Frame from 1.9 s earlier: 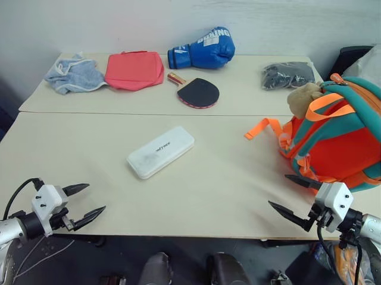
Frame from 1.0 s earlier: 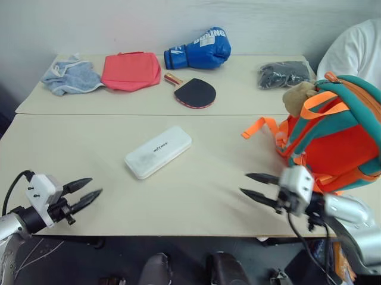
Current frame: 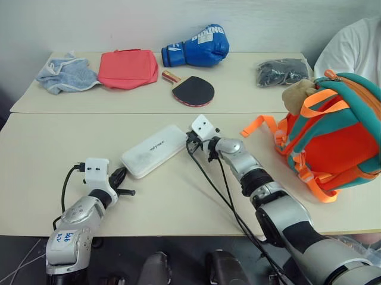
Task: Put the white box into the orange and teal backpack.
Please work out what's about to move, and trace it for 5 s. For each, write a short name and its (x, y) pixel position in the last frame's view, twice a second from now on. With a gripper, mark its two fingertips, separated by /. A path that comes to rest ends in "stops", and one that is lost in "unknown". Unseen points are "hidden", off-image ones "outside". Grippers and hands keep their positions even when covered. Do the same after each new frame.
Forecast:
white plastic box: (155, 151) (155, 159) (155, 162) (164, 164) (180, 172) (188, 176) (190, 175) (191, 169) (188, 158) (182, 150) (168, 143)
left gripper: (125, 167)/(126, 170) (111, 177)/(112, 179) (114, 174)/(115, 176) (127, 172)/(128, 175) (141, 180)/(143, 183) (129, 182)/(131, 182) (149, 179)/(153, 171) (166, 173)/(170, 164) (169, 165)/(173, 159) (168, 160)/(171, 157) (157, 155)/(160, 152)
right gripper: (187, 133)/(187, 136) (192, 156)/(192, 158) (194, 160)/(194, 162) (203, 163)/(203, 166) (225, 181)/(225, 183) (242, 182)/(242, 183) (233, 171)/(233, 173) (232, 168)/(230, 173) (244, 172)/(237, 181) (270, 169)/(254, 184) (294, 144)/(279, 146)

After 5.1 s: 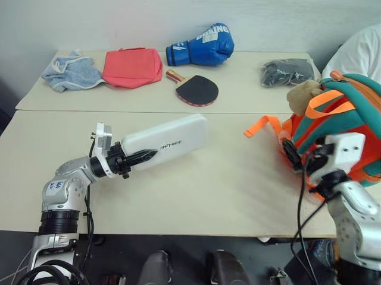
white plastic box: (165, 142) (143, 121) (106, 123) (109, 107) (133, 138) hidden hidden hidden hidden hidden hidden
orange and teal backpack: (338, 132) (311, 123) (217, 134) (216, 133) (221, 135) (232, 138) (246, 139) (229, 139) (229, 138) stops
tan plush zipper charm: (304, 98) (271, 96) (176, 153) (188, 154) (189, 160) (188, 158) (193, 150) (171, 153) (181, 152) (190, 150) (176, 154)
left gripper: (155, 154)/(158, 151) (137, 134)/(139, 130) (104, 135)/(104, 131) (101, 131)/(102, 126) (131, 153)/(134, 151) (177, 140)/(179, 142) (219, 126)/(218, 137) (183, 118)/(175, 145) (181, 128)/(181, 158) (181, 140)/(185, 166) (169, 147)/(172, 164)
right gripper: (299, 139)/(283, 139) (252, 113)/(242, 110) (218, 166)/(214, 169) (218, 166)/(215, 169) (214, 169)/(211, 171) (213, 172)/(210, 174) (214, 172)/(211, 173) (210, 168)/(206, 170) (212, 167)/(208, 169) (213, 166)/(208, 167) (215, 162)/(211, 163)

